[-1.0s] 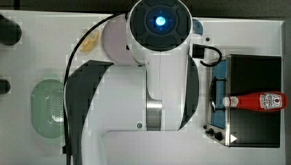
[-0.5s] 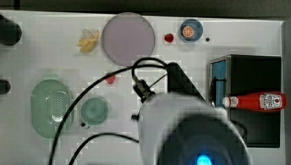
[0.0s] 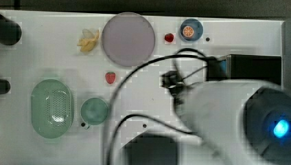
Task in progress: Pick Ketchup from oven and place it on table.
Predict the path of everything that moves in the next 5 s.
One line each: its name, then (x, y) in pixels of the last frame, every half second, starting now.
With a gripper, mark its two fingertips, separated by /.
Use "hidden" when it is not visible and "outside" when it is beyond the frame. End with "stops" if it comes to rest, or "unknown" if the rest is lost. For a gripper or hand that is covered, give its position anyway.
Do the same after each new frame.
red ketchup bottle: hidden hidden (257, 102) (258, 101) (258, 101) (256, 95) (242, 69) (232, 49) hidden hidden (160, 81)
gripper: (184, 117)/(168, 87) (242, 114)/(238, 86) (273, 121)/(275, 94) (280, 115)/(284, 90) (261, 114)/(262, 92) (259, 111)/(259, 96) (264, 101)/(262, 80) (175, 64)/(164, 48) (152, 93)/(143, 83) (162, 92)/(153, 80) (161, 92)/(150, 77)

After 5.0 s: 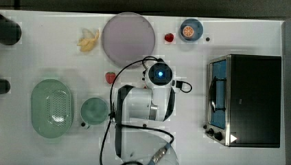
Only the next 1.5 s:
gripper: (162, 91)/(151, 75) (167, 57)/(150, 32) (178, 85)/(158, 58) (177, 91)/(160, 64)

